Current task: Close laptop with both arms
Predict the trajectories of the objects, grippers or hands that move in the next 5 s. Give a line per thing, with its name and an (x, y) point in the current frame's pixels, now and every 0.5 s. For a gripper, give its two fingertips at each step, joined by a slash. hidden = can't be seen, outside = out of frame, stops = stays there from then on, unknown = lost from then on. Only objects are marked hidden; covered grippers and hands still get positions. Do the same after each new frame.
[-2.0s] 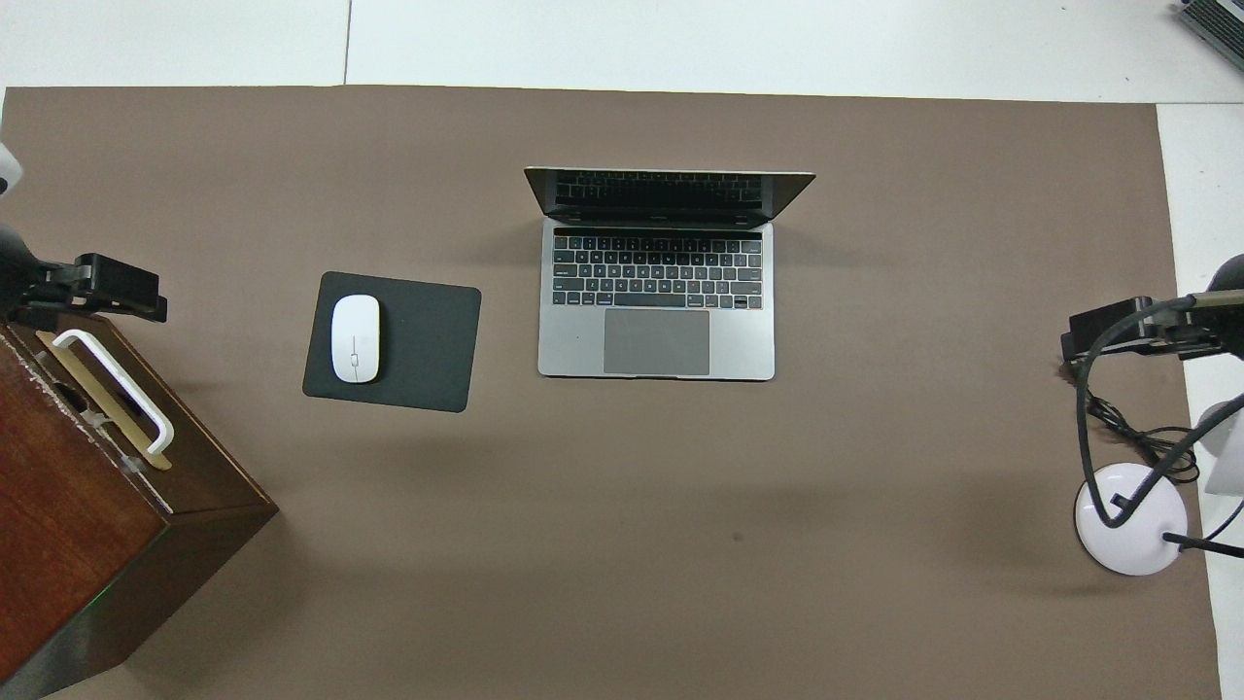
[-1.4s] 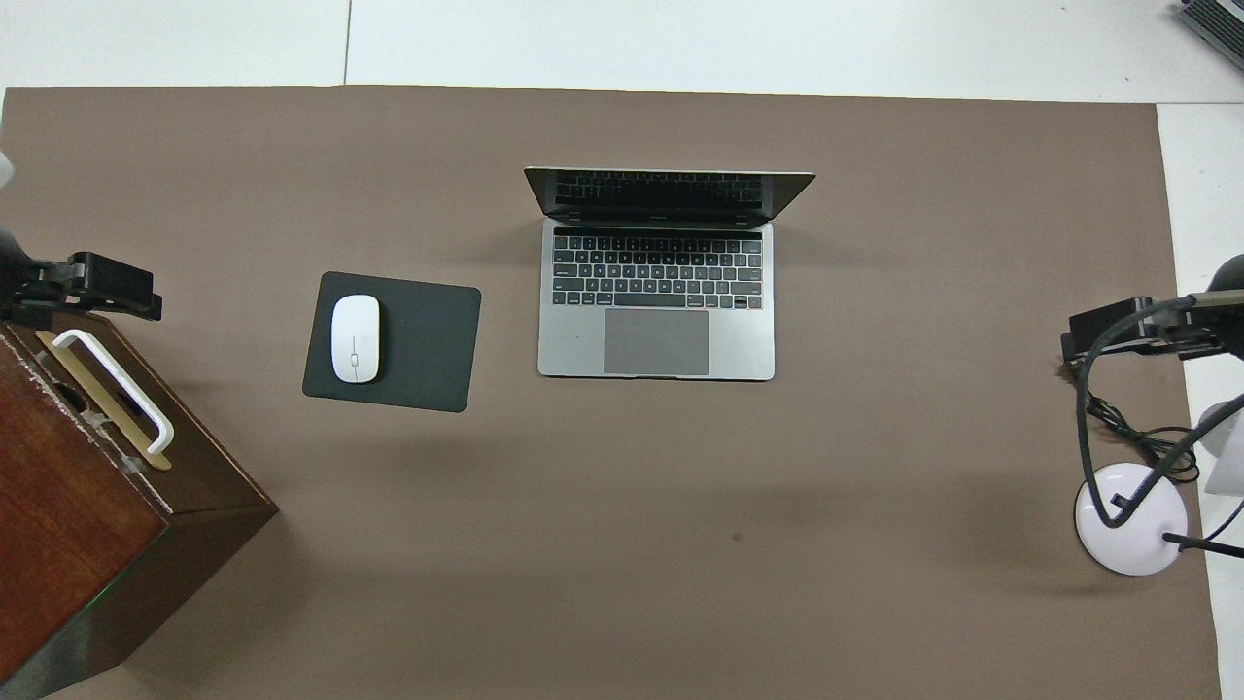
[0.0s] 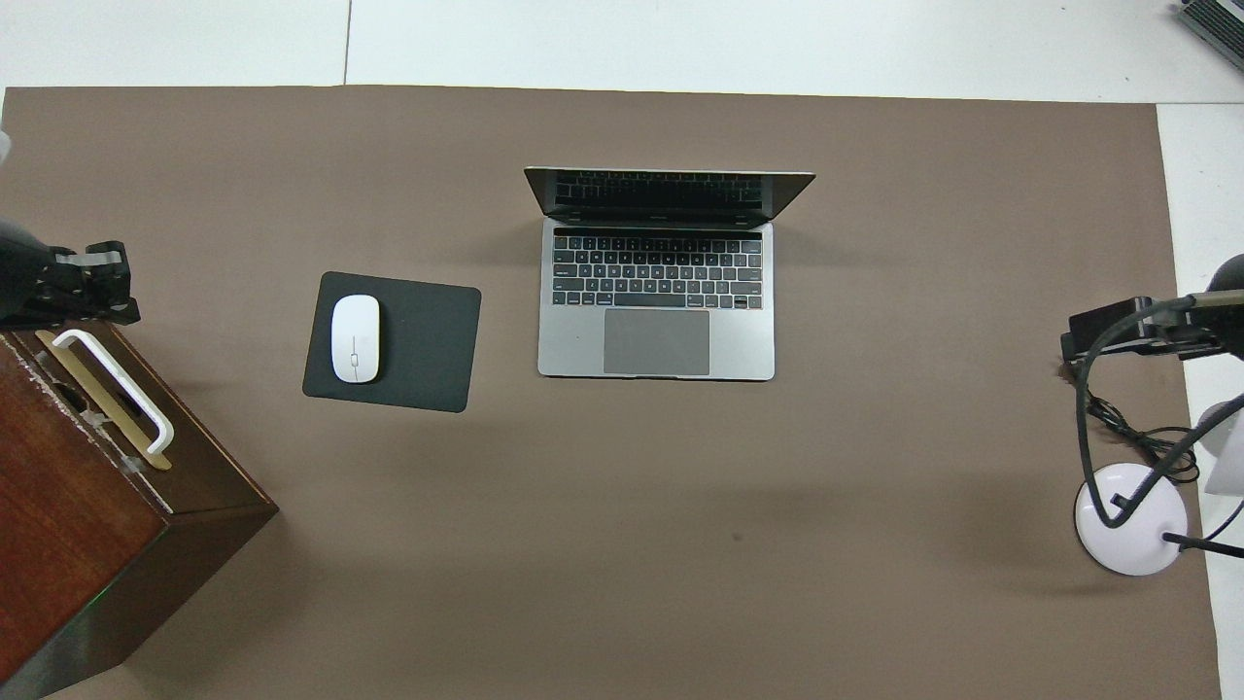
robot's left gripper: (127, 310)/(126, 310) (248, 314)/(247, 314) (297, 347)/(296, 348) (350, 347)/(350, 348) (383, 334)/(383, 335) (438, 318)/(439, 319) (504, 346)/(505, 346) (518, 352)/(518, 353) (512, 345)/(513, 345) (526, 339)/(526, 340) (542, 342)/(542, 343)
robot's right gripper: (1179, 346)/(1070, 346) (1179, 346)/(1070, 346) (1179, 346)/(1070, 346) (1156, 348)/(1077, 348) (1109, 331)/(1101, 331) (1098, 314)/(1097, 314) (1023, 278)/(1021, 278) (931, 248)/(930, 248) (858, 216)/(857, 216) (802, 194)/(801, 194) (768, 150)/(767, 150)

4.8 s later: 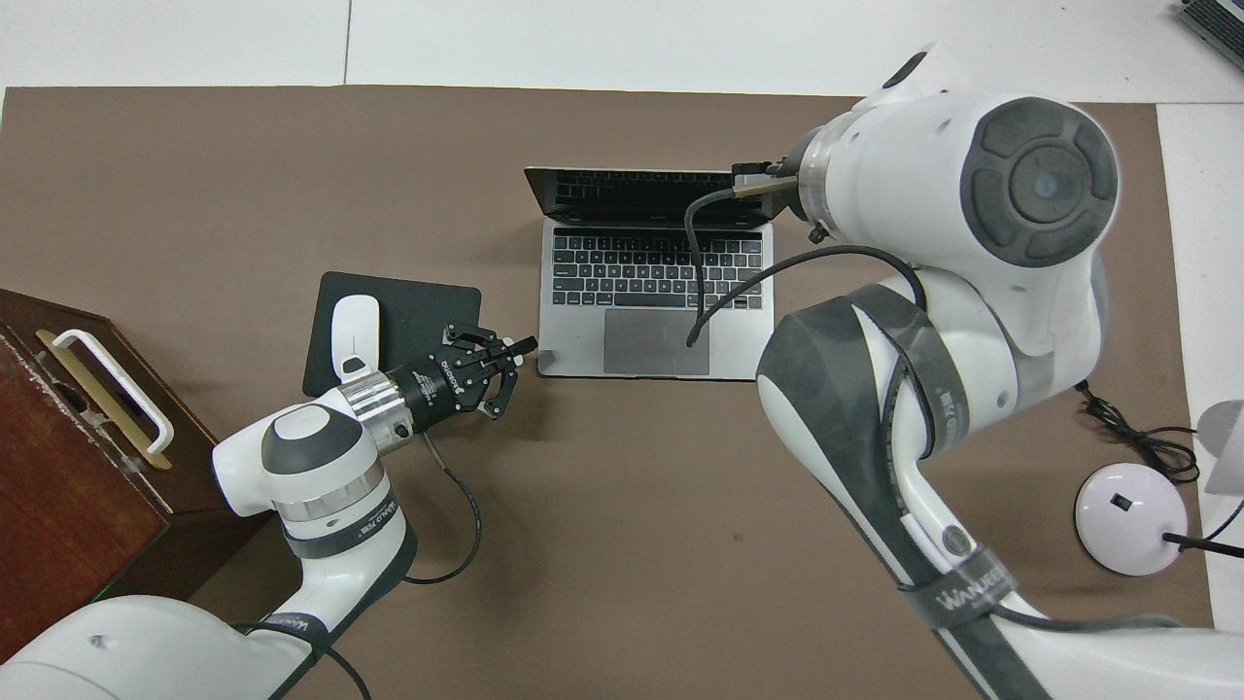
robot's left gripper: (530, 337)/(531, 337) (550, 342)/(551, 342) stops
robot's right gripper: (775, 172)/(774, 172) (759, 126)/(758, 126) (727, 101)/(727, 101) (705, 90)/(704, 90) (686, 105)/(685, 105) (679, 136)/(678, 136) (677, 165)/(676, 165) (681, 183)/(680, 183) (677, 203)/(676, 203) (676, 222)/(675, 222) (671, 241)/(670, 241)

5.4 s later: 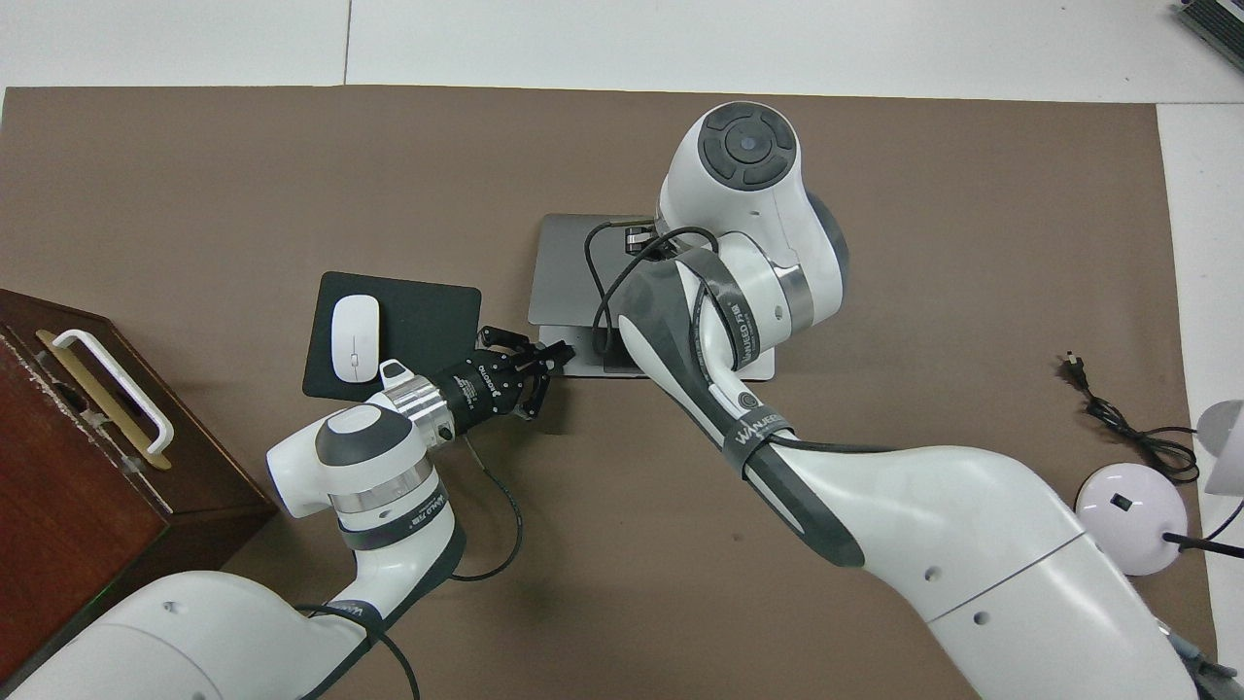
robot's right gripper: (671, 257)/(671, 257) (671, 264)/(670, 264) (670, 269)/(670, 269) (673, 275)/(672, 275) (676, 282)/(676, 282) (678, 287)/(677, 287) (679, 289)/(678, 289) (680, 291)/(679, 291) (680, 291)/(680, 291) (696, 269)/(695, 269) (742, 233)/(741, 233)

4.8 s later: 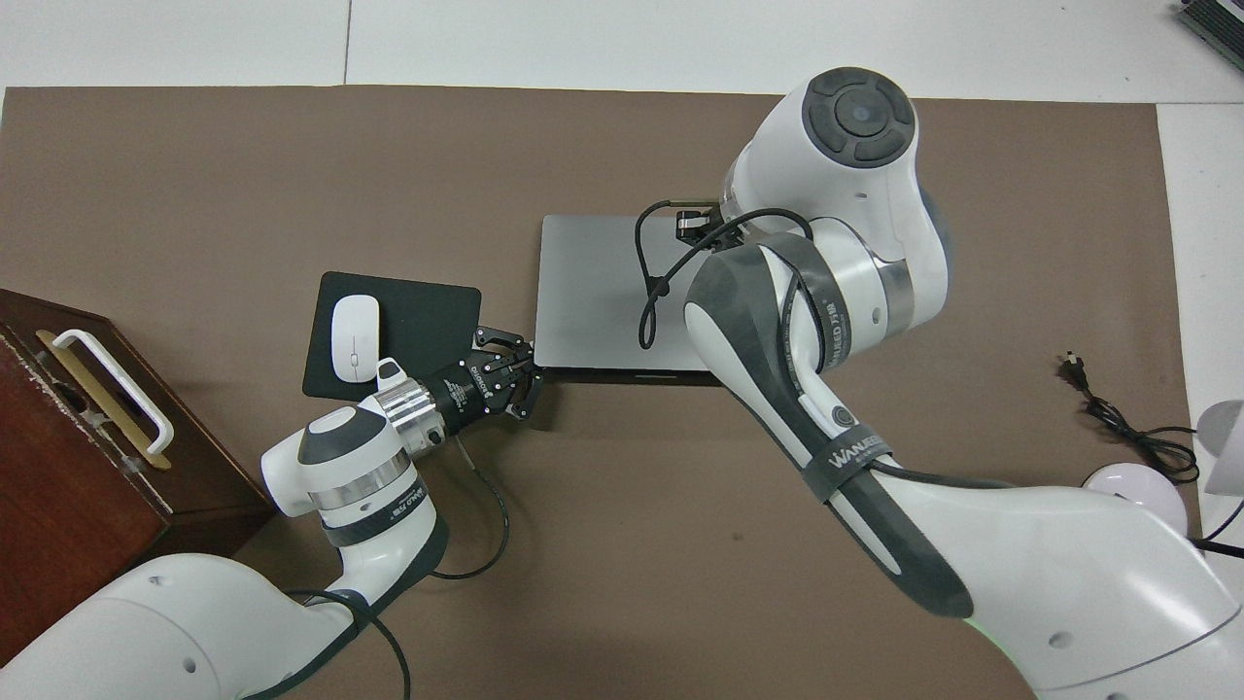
robot's left gripper: (555, 339)/(555, 339) (549, 336)/(550, 337) (530, 330)/(530, 331) (519, 322)/(520, 322) (516, 308)/(517, 309) (504, 273)/(504, 273) (477, 236)/(477, 237) (429, 222)/(429, 222) (365, 200)/(365, 200) (284, 242)/(284, 243) (212, 310)/(212, 310)
robot's right gripper: (719, 248)/(718, 248) (785, 219)/(784, 219) (858, 205)/(857, 205) (943, 202)/(942, 202) (1030, 224)/(1029, 225) (1057, 235)/(1056, 235) (1128, 248)/(1127, 248) (1161, 255)/(1160, 255) (1161, 273)/(1160, 273) (1132, 276)/(1125, 277) (1149, 277)/(1071, 283)

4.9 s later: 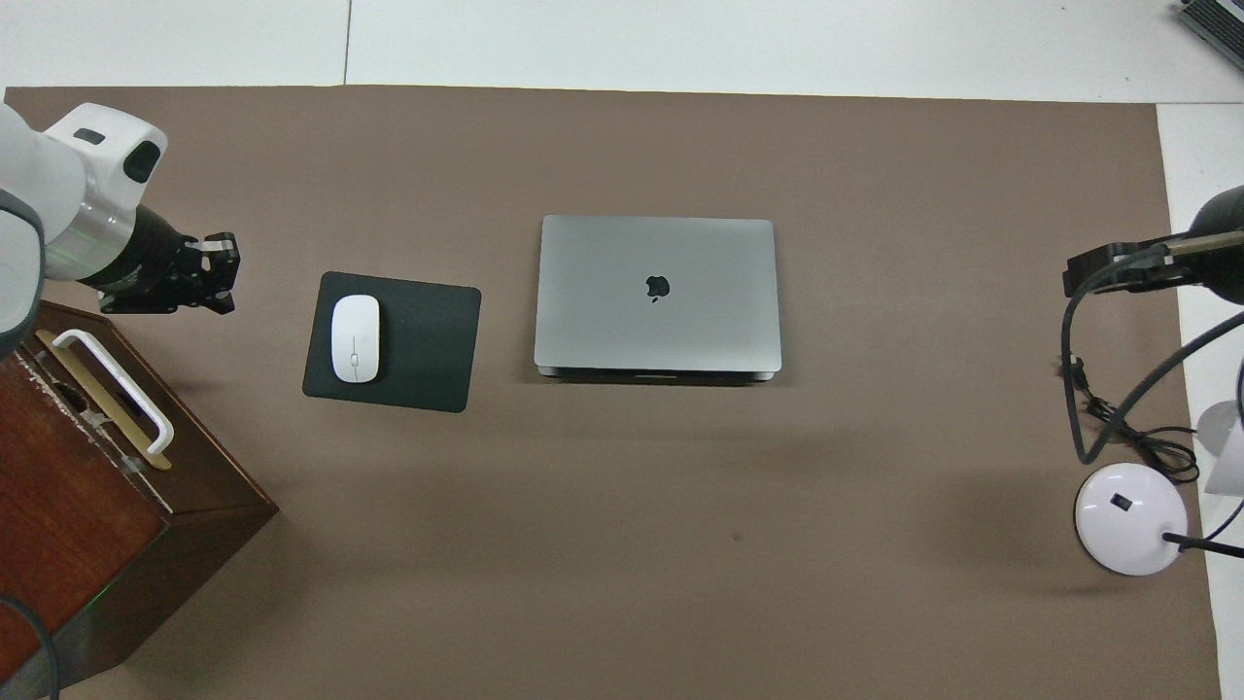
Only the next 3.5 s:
robot's left gripper: (223, 301)/(222, 302) (131, 351)/(130, 351) (115, 379)/(87, 384) (151, 348)/(50, 367) (147, 313)/(45, 332) stops
robot's right gripper: (1149, 276)/(1072, 283) (1176, 273)/(1067, 282) (1177, 273)/(1068, 282) (1181, 274)/(1071, 282) (1181, 274)/(1071, 282) (1172, 274)/(1064, 282) stops

